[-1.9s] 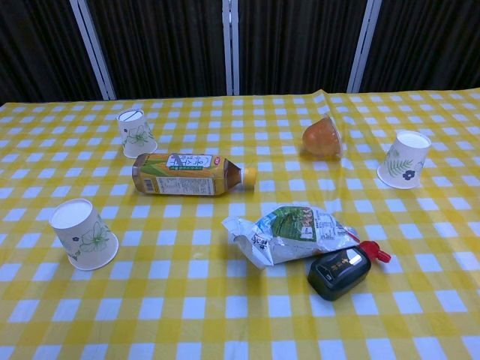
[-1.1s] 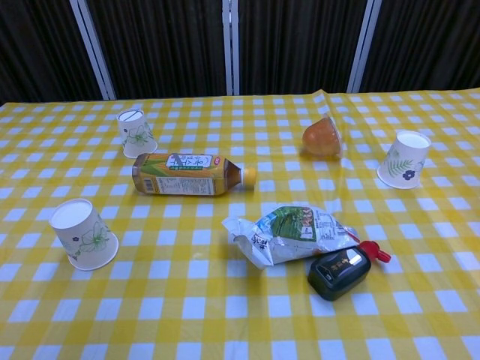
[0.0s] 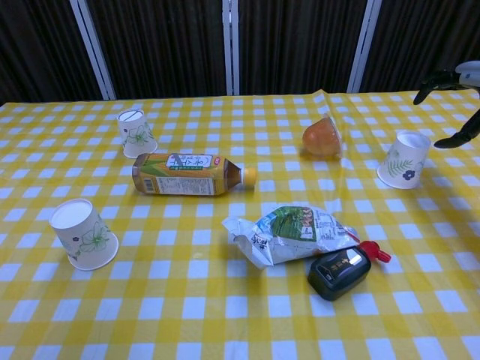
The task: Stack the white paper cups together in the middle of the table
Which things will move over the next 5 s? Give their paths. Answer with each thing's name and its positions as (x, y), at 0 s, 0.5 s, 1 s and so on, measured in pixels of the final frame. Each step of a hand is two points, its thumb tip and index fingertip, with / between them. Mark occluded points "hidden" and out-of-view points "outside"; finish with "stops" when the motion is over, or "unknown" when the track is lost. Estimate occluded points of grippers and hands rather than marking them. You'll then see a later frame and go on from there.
white paper cup with leaf and flower print: (403, 160) (403, 160) (403, 160) (379, 140) (312, 124) (260, 149) (238, 167) (238, 177) (241, 188) (241, 193) (241, 193)
right robot hand: (435, 145)/(415, 103) (421, 160)/(404, 123) (419, 157)/(407, 131) (397, 136)/(384, 109) (329, 119)/(314, 90) (277, 144)/(262, 114) (254, 163)/(239, 132) (254, 173)/(237, 139) (263, 176)/(241, 131) (350, 140)/(327, 72) outside

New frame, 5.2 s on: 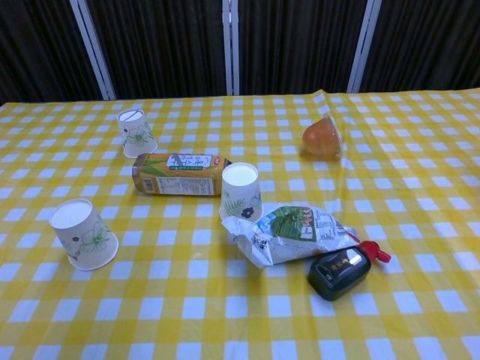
white paper cup with flower print: (85, 235) (85, 235) (85, 235) (85, 235) (85, 235) (89, 211) (139, 164) (213, 150) (232, 162) (241, 184) (241, 184)
left robot hand: outside outside (35, 205)/(98, 154) (35, 227)/(94, 184) (46, 238)/(93, 199) (59, 212)/(94, 180) (110, 164)/(141, 132) (188, 148)/(217, 118) (206, 155)/(239, 117) (184, 150)/(235, 82) (94, 109)/(128, 49)

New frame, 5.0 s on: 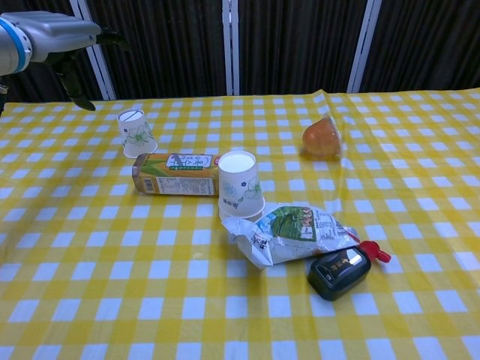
white paper cup with black-marked base: (137, 134) (137, 134) (137, 134) (137, 134) (141, 130) (162, 108) (201, 114) (211, 130) (229, 149) (240, 176) (241, 186)
left robot hand: (94, 109)/(128, 49) (78, 124)/(99, 90) (111, 132)/(128, 99) (119, 133)/(135, 107) (127, 125)/(139, 104) (144, 103)/(156, 77) (174, 106)/(207, 74) (184, 121)/(221, 91) (201, 140)/(240, 104) (195, 158)/(244, 98) (114, 163)/(157, 78)

